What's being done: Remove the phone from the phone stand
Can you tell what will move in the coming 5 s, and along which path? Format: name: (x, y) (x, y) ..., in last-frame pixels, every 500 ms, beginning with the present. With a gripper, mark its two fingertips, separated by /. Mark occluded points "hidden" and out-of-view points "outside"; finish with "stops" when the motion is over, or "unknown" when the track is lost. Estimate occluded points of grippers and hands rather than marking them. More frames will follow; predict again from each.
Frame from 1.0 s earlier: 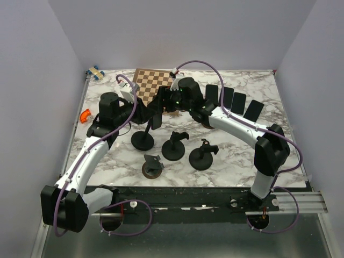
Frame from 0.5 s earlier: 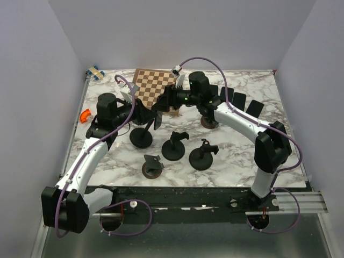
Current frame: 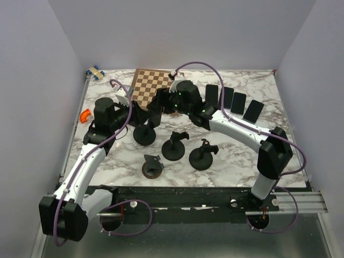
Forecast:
black smartphone: (156, 113) (157, 112) (172, 100) (164, 108) (159, 113) (157, 113) (158, 113) (163, 112) (178, 100) (236, 101) (264, 122)
black round-base phone stand: (146, 128) (150, 126) (167, 114) (158, 123) (152, 128) stops
robot's left gripper: (148, 112)/(151, 113) (147, 112)/(150, 113) (148, 111)/(150, 111) (151, 110)/(157, 113) (152, 109)/(158, 112) (154, 109)/(155, 110) (151, 111)/(153, 112) (150, 110)/(152, 111) (143, 110)/(151, 112) (136, 109)/(149, 112) (132, 107)/(146, 110)
robot's right gripper: (149, 105)/(161, 103) (151, 105)/(164, 101) (163, 95)/(175, 92) (152, 103)/(164, 101) (148, 106)/(161, 103) (149, 104)/(162, 102) (152, 106)/(162, 102) (151, 110)/(157, 105) (164, 91)/(174, 88) (237, 93)/(253, 100) (263, 106)/(278, 114)

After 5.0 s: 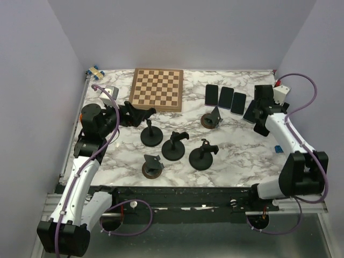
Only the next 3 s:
robot's left gripper: (132, 107)/(146, 110) (130, 106)/(145, 110) (131, 106)/(145, 109) (131, 106)/(146, 109) (132, 106)/(146, 109) (130, 105)/(145, 111) (103, 118)/(124, 128)
robot's right gripper: (264, 112)/(278, 119) (266, 113)/(277, 121) (265, 116)/(276, 122) (264, 114)/(278, 122) (260, 100)/(276, 110) (249, 98)/(266, 106) (266, 110)/(281, 115)

